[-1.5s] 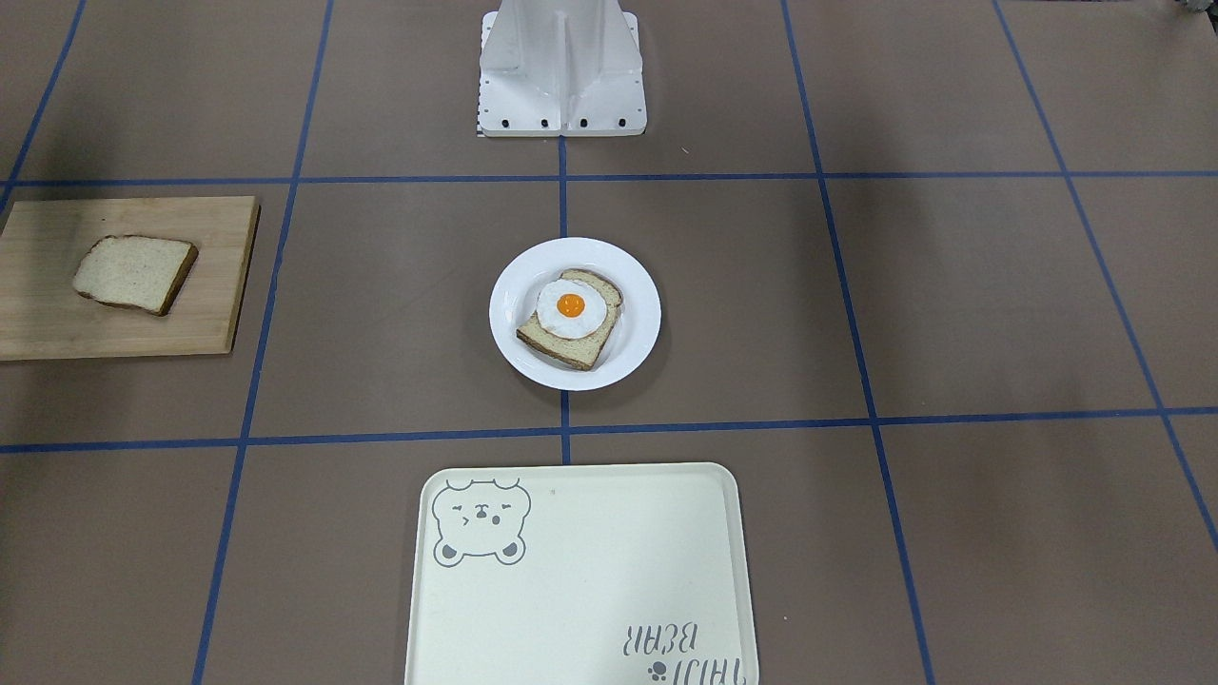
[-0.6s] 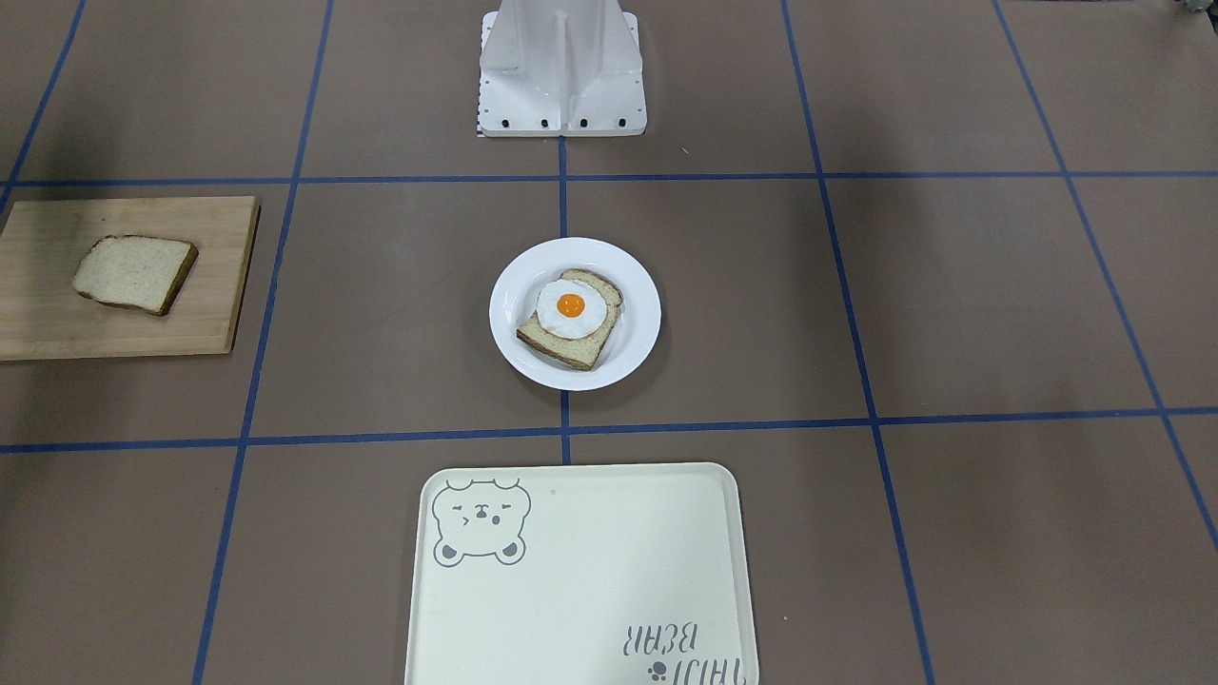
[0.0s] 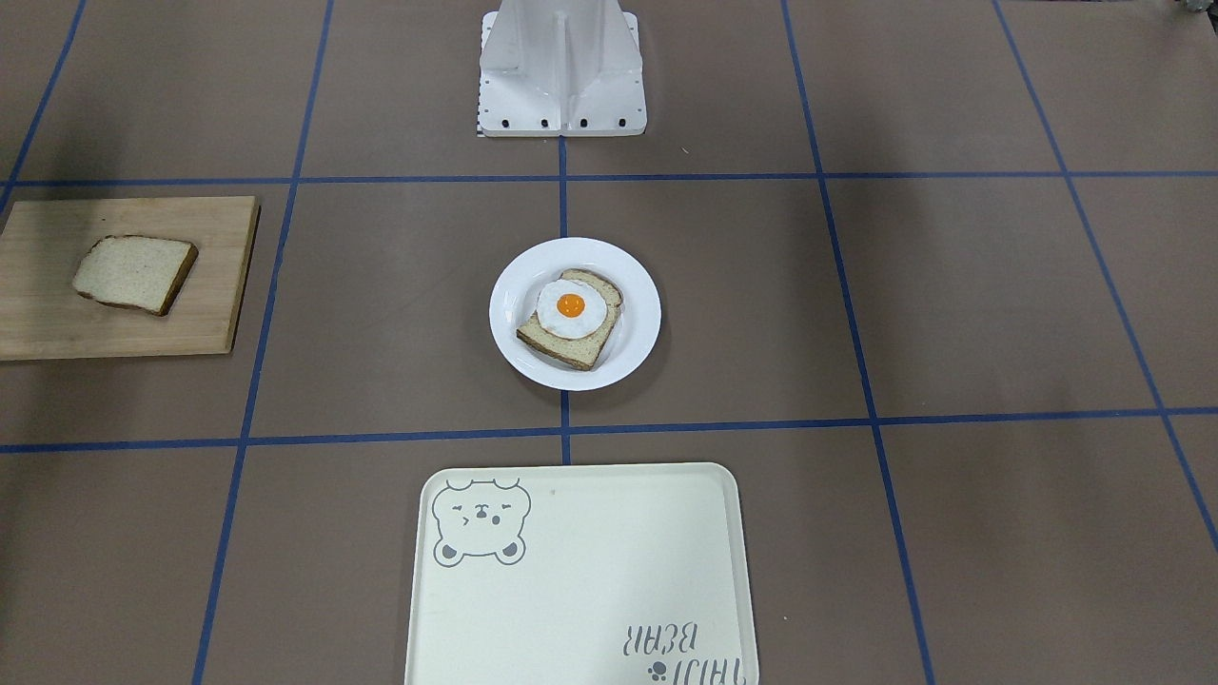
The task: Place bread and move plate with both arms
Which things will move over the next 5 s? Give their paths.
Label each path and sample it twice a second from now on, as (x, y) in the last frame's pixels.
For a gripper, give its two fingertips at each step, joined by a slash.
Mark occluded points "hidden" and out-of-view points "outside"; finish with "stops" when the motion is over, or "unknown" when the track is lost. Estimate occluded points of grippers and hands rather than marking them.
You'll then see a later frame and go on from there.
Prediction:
robot's right gripper: outside outside outside (8, 269)/outside (49, 256)/outside (84, 251)/(22, 256) (85, 256)/(24, 257) (94, 259)/(35, 259) (111, 261)/(59, 265) (112, 264)/(77, 266) (104, 266)/(94, 266)

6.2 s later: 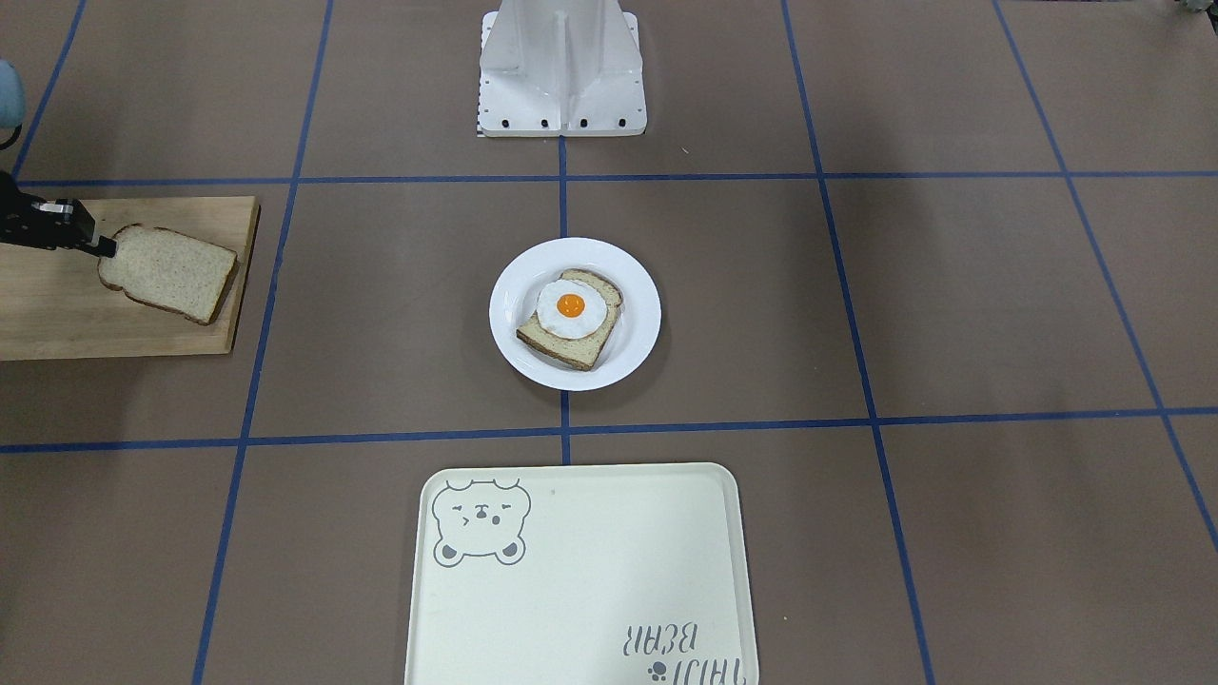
plain bread slice: (169, 274) (221, 304) (315, 312) (417, 303) (462, 291) (508, 278) (545, 271) (547, 285) (555, 298) stops
robot's right gripper: (114, 251)/(112, 252) (160, 274)/(157, 275) (248, 283)/(245, 283) (398, 268)/(395, 268) (499, 258)/(497, 257) (526, 237)/(525, 236) (540, 216)/(539, 215) (548, 230)/(548, 230) (562, 248)/(561, 247) (567, 256)/(567, 255) (575, 250)/(574, 249)

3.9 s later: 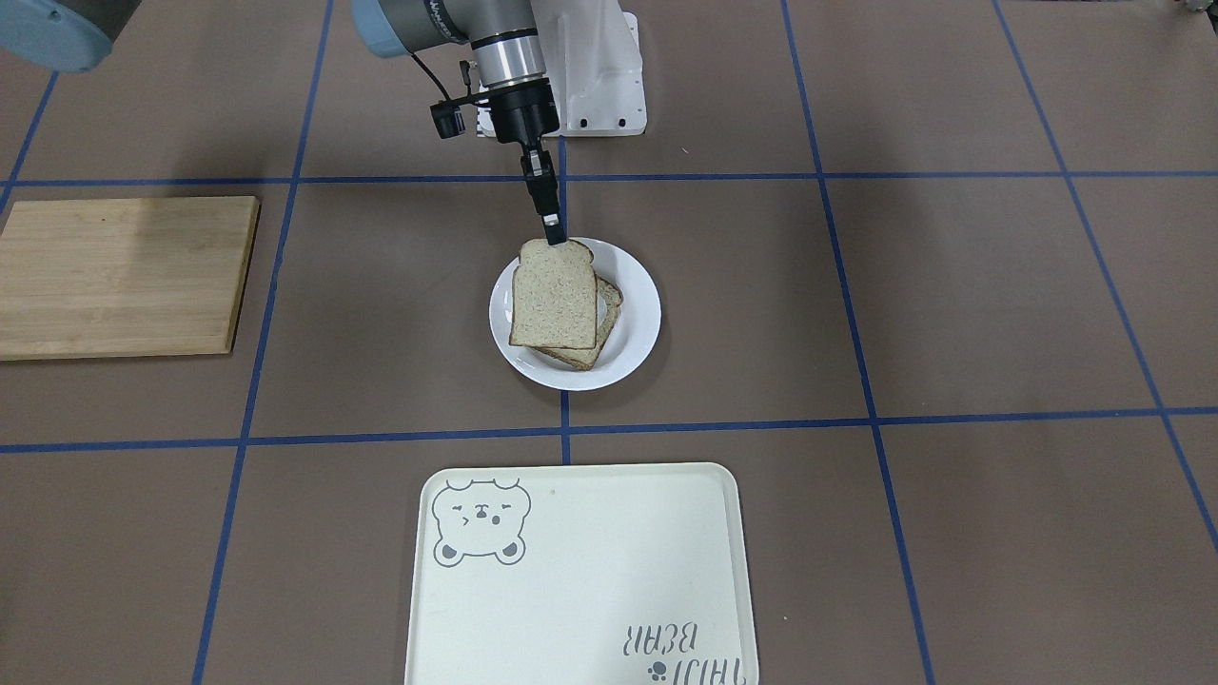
robot's left gripper: outside outside outside outside outside outside/(1190, 228) (1064, 264)/(1002, 259) (866, 294)/(815, 289) (728, 310)/(685, 305) (688, 310)/(650, 303) (673, 309)/(642, 302)
robot's right gripper: (557, 243)/(557, 242) (564, 256)/(563, 255) (575, 250)/(574, 249) (576, 253)/(573, 247) (577, 252)/(570, 240) (555, 269)/(532, 252) (470, 305)/(425, 286) (322, 334)/(256, 324) (183, 332)/(106, 333) (146, 326)/(68, 329) (146, 325)/(67, 328)

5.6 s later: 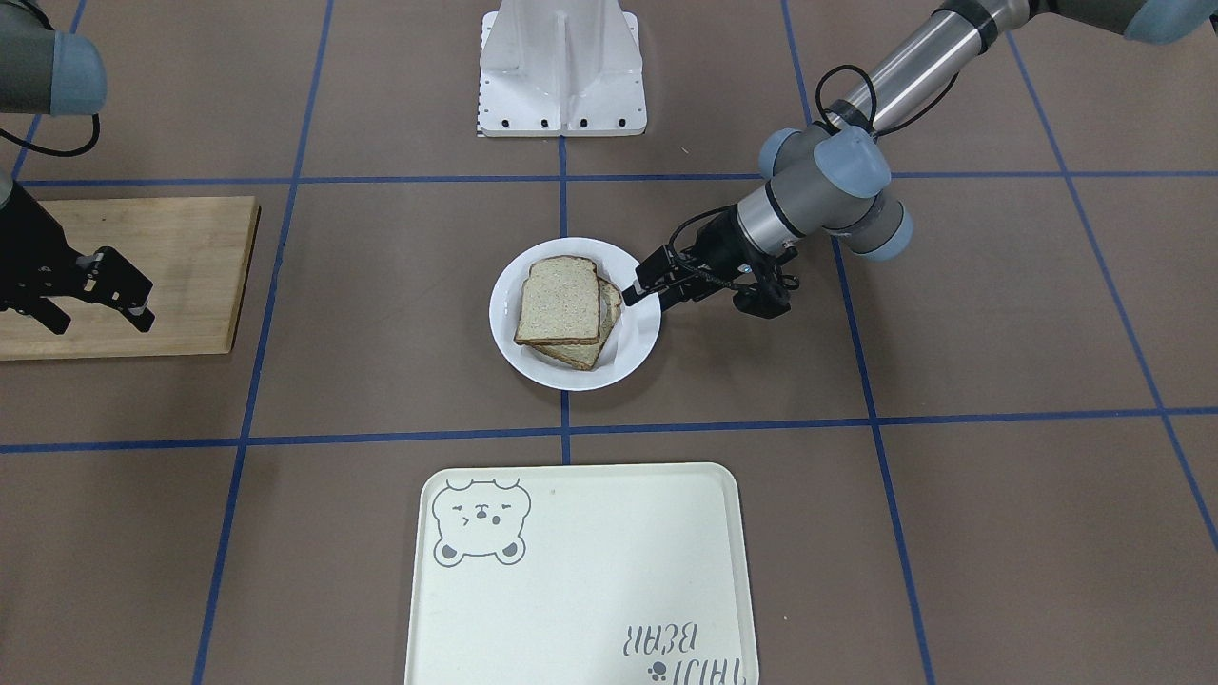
plain bread slice: (558, 303) (557, 303) (555, 303) (549, 303) (543, 303) (554, 343) (565, 393) (565, 453) (565, 513) (565, 562) (562, 563)
white round plate: (575, 314) (574, 314) (572, 314) (567, 313) (562, 312) (571, 351) (581, 398) (583, 452) (585, 507) (586, 552) (584, 554)
bread slice with fried egg: (571, 318) (570, 318) (569, 318) (565, 318) (562, 318) (571, 356) (581, 402) (585, 456) (589, 511) (592, 556) (590, 556)
robot's left gripper: (654, 306)/(627, 299) (646, 301)/(623, 295) (635, 296)/(617, 292) (626, 293)/(623, 293) (620, 284)/(618, 284) (621, 296)/(620, 296) (633, 361)/(632, 361) (625, 441)/(624, 441) (626, 477)/(625, 478) (617, 480)/(617, 481) (616, 480)/(613, 483)

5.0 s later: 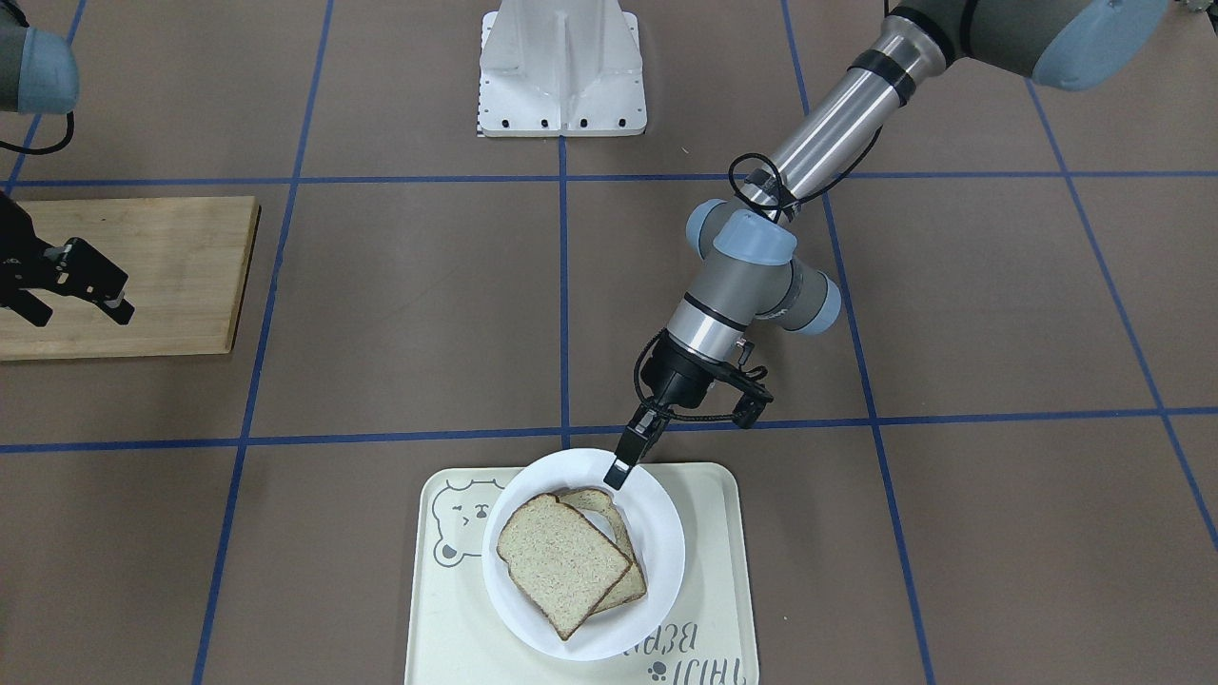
robot's left gripper: (616, 480)/(613, 483) (622, 468)/(610, 479) (674, 417)/(664, 426) (813, 381)/(802, 386) (1030, 380)/(991, 373) (1213, 365)/(1130, 360) outside/(1165, 286) outside/(1151, 250) (1211, 258)/(1134, 238) stops
robot's right gripper: (127, 318)/(51, 321) (127, 316)/(52, 319) (123, 316)/(48, 319) (116, 318)/(40, 321) (69, 331)/outside outside outside outside stops

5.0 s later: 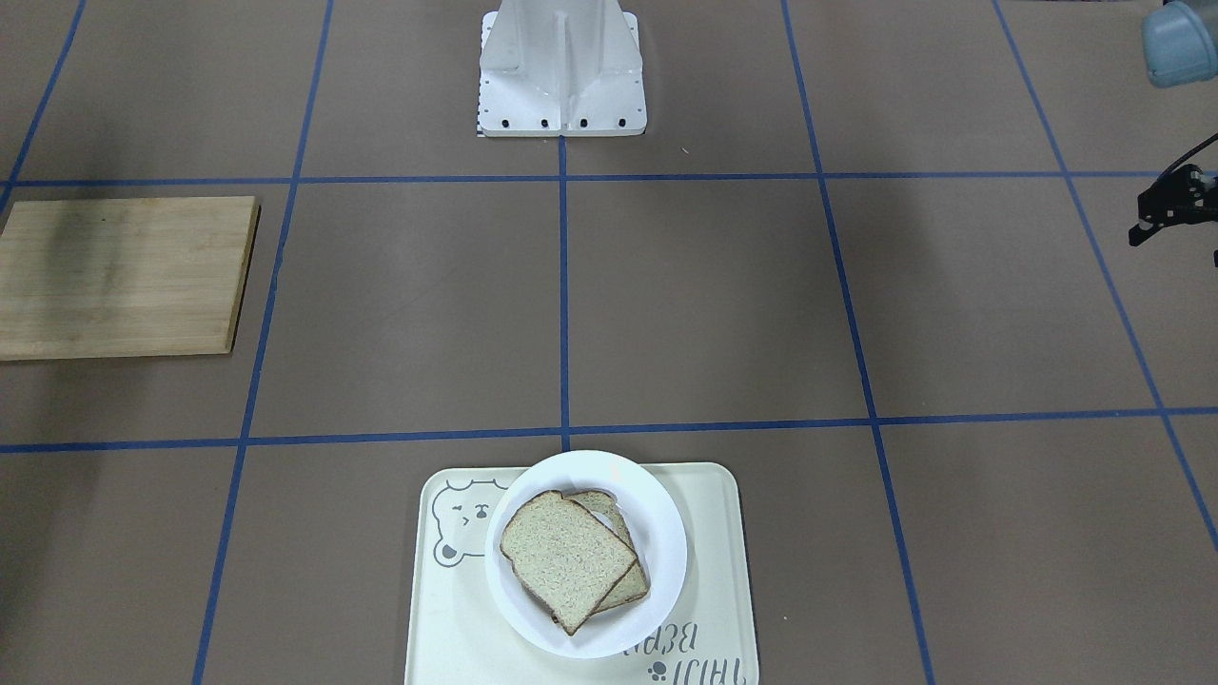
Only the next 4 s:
robot's left gripper: (1211, 262)/(1133, 241) (1210, 262)/(1133, 241) (1212, 263)/(1135, 242) outside/(1151, 240) outside/(1181, 234) stops

